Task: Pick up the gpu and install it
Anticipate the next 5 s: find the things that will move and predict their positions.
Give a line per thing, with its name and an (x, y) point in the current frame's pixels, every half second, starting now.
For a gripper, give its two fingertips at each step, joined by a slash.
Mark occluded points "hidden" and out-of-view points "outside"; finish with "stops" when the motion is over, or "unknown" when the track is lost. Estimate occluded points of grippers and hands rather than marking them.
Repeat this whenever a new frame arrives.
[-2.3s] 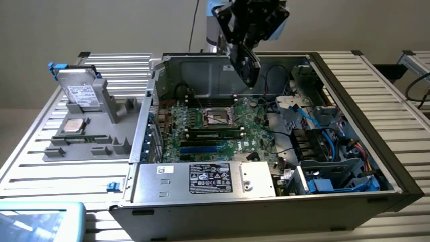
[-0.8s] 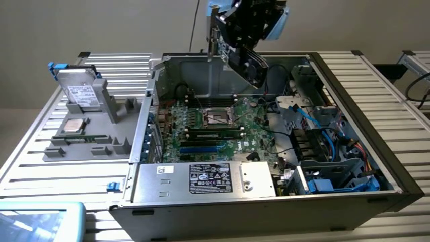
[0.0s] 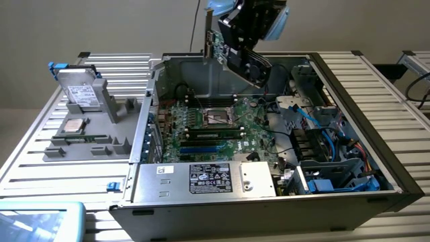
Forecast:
gripper: (242, 59)/(236, 62) (241, 60)/(236, 63) (241, 61)/(236, 64) (241, 61)/(237, 65) (241, 62)/(238, 66) (241, 62)/(239, 67) (242, 63)/(240, 68) (242, 63)/(242, 68) (243, 64)/(243, 69) stops

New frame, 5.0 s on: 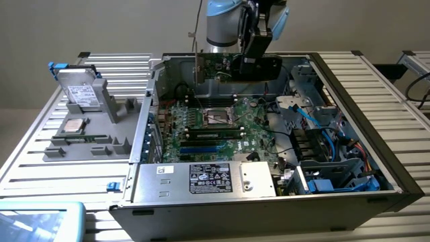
graphics card: (238, 67) (234, 69) (230, 72) (225, 74) (220, 77) (217, 82) (216, 87) (215, 91) (214, 96) (213, 99) (212, 103)
gripper: (243, 66)/(244, 71) (243, 67)/(244, 72) (239, 69)/(241, 74) (233, 72)/(234, 76) (226, 75)/(226, 80) (223, 80)/(224, 85) (221, 84)/(222, 90) (221, 89)/(221, 94) (220, 93)/(221, 99) (219, 97)/(220, 103) (219, 100)/(219, 106)

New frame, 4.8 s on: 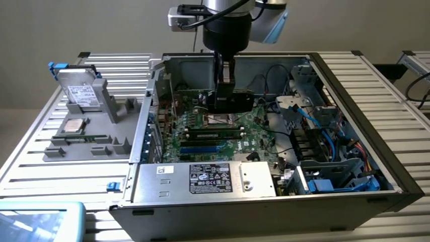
graphics card: (213, 101) (211, 104) (208, 106) (204, 109) (203, 112) (203, 118) (203, 123) (203, 127) (202, 131) (200, 133) (197, 135)
gripper: (219, 99)/(220, 105) (218, 102)/(218, 107) (215, 104)/(215, 110) (211, 106)/(211, 112) (209, 110)/(209, 115) (209, 115)/(209, 121) (209, 121)/(209, 127) (209, 125)/(209, 131) (208, 128)/(209, 134) (205, 131)/(205, 137) (204, 133)/(204, 139)

